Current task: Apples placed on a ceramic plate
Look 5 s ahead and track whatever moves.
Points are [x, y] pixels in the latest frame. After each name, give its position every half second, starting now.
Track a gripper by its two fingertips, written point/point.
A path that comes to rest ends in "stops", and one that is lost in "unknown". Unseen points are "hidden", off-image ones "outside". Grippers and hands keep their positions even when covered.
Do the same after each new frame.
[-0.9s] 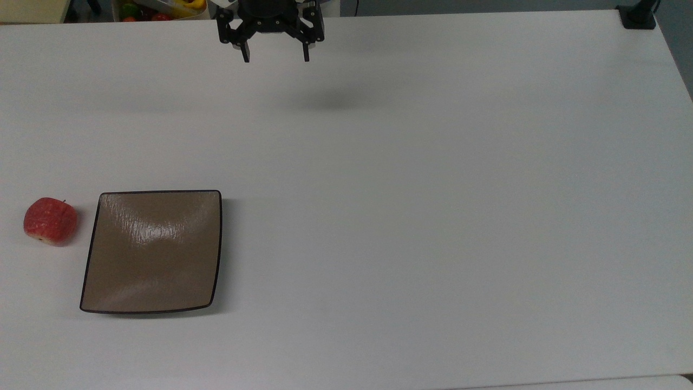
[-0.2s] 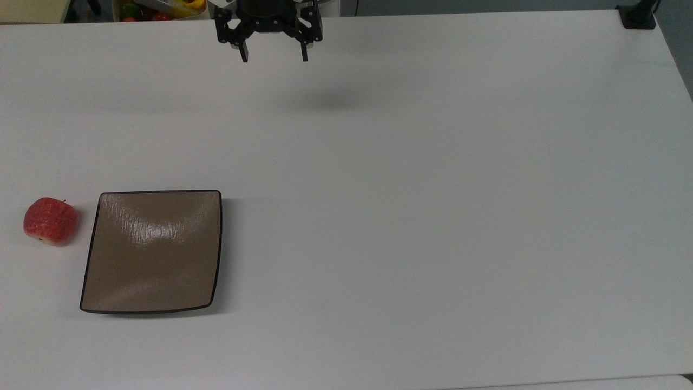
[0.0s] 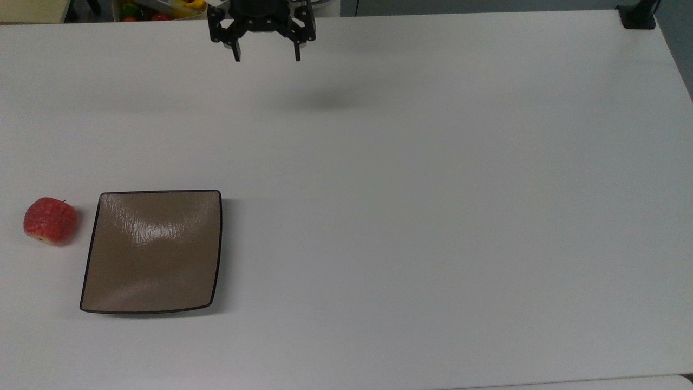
red apple: [50, 221] [50, 221] [50, 221] [50, 221] [50, 221] [50, 221] [27, 217] [23, 216] [101, 224] [127, 241] [137, 252]
gripper: [239, 58]/[294, 57] [165, 52]/[222, 53] [75, 93]/[131, 102] [18, 151]/[73, 165] [11, 186]/[63, 203] [15, 204]/[66, 221] [21, 211]/[57, 224] outside/[34, 218] [75, 212]/[127, 222] [90, 217]/[145, 226] [90, 181]/[143, 190]

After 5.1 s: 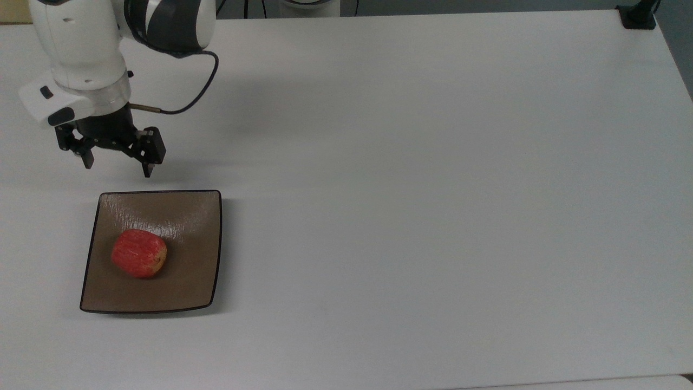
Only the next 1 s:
gripper: [92, 165]/[146, 173] [114, 97]/[170, 103] [190, 49]/[248, 53]

